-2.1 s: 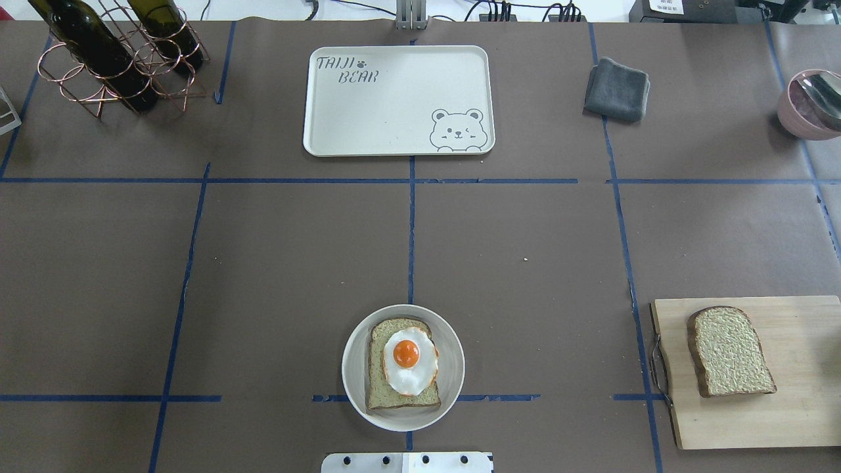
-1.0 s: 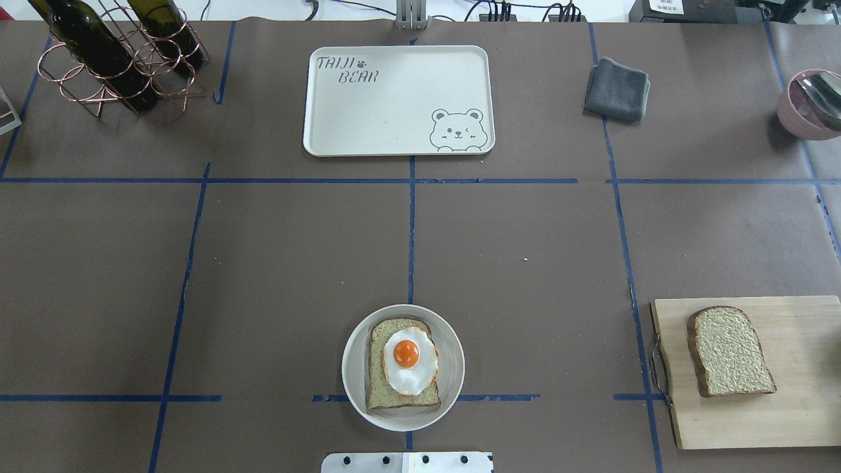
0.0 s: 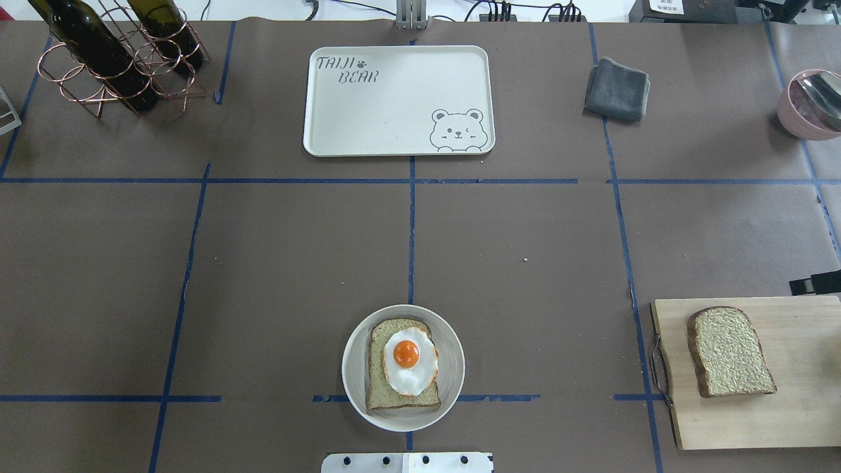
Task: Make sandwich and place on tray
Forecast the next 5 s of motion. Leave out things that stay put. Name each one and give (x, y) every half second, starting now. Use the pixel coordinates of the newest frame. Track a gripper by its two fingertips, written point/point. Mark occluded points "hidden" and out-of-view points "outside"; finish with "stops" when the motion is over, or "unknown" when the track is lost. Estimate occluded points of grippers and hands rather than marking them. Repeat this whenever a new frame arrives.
plain bread slice: (729, 352) (729, 352) (729, 352) (729, 352) (729, 352) (730, 352) (729, 353) (723, 356) (708, 345) (647, 301) (554, 277)
robot's right gripper: (792, 289)/(829, 285) (729, 328)/(765, 324) (743, 355)/(772, 350) (751, 370)/(777, 365) (750, 375)/(772, 370) (752, 377)/(766, 374) (757, 379)/(763, 377) (756, 381)/(758, 381) (751, 367)/(752, 366) (686, 324)/(687, 323) (597, 288)/(598, 289)

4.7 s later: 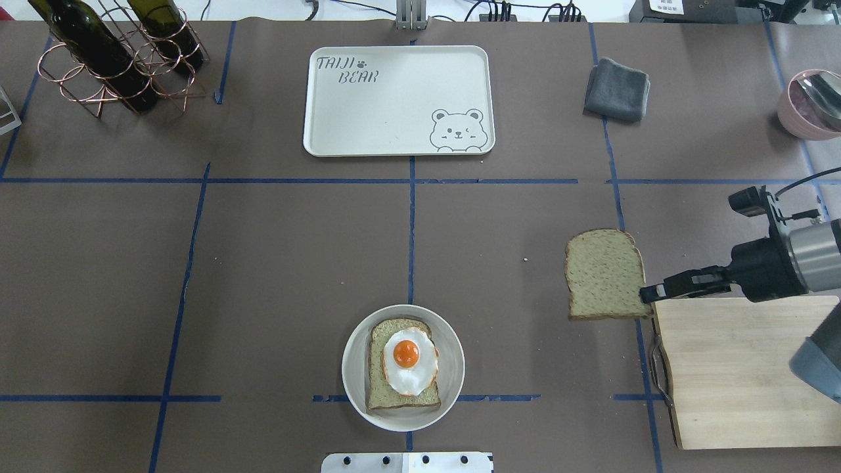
plain bread slice: (606, 275) (510, 278) (430, 331) (399, 352) stops
robot's left gripper: outside outside outside outside outside outside outside outside outside (127, 196)/(164, 210) (262, 291)/(310, 291)
robot's right gripper: (644, 300)/(644, 300) (544, 298)/(545, 298) (456, 357)/(457, 357) (426, 380)/(427, 380) (423, 372)/(432, 371) (427, 344)/(464, 342) (493, 271)/(539, 272) (624, 208)/(668, 200) (822, 195)/outside outside outside

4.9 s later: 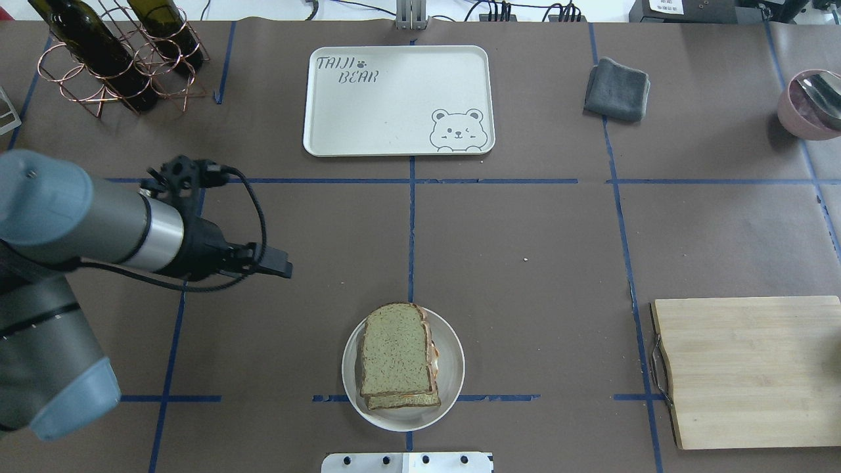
plain bread slice: (396, 349) (396, 349) (396, 349) (396, 349) (396, 349) (396, 349) (405, 347) (403, 270) (399, 183) (395, 96) (394, 67)
round white plate: (403, 368) (403, 368) (403, 368) (403, 368) (403, 368) (403, 368) (412, 367) (409, 290) (405, 203) (400, 116) (398, 87)
bread slice with fried egg: (403, 364) (403, 364) (403, 364) (403, 364) (403, 364) (403, 364) (412, 363) (409, 287) (405, 201) (400, 115) (398, 86)
robot's left gripper: (238, 270)/(285, 271) (297, 323)/(343, 320) (324, 343)/(351, 340) (336, 354)/(357, 352) (341, 360)/(357, 359) (346, 364)/(356, 364) (355, 363)/(357, 363) (343, 293)/(345, 293) (325, 184)/(327, 184) (344, 109)/(345, 109) (350, 87)/(352, 87)

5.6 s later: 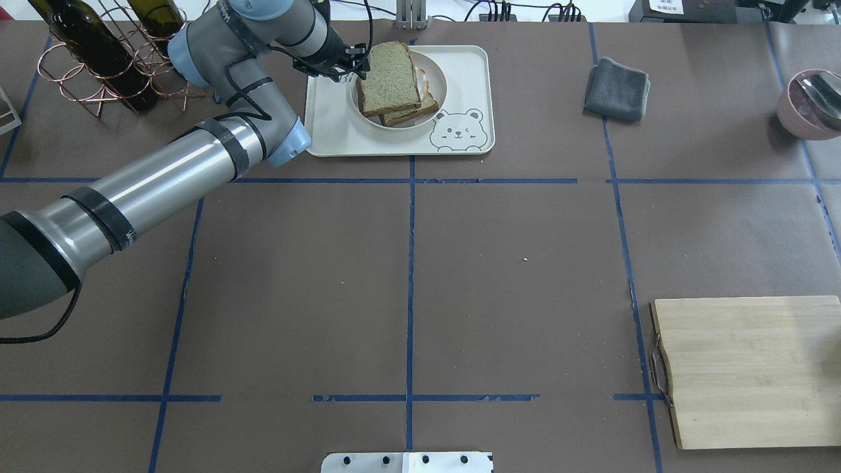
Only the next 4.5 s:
robot's left gripper: (341, 80)/(362, 78) (327, 74)/(369, 73) (256, 118)/(302, 120) (100, 134)/(149, 148) outside outside outside outside outside outside

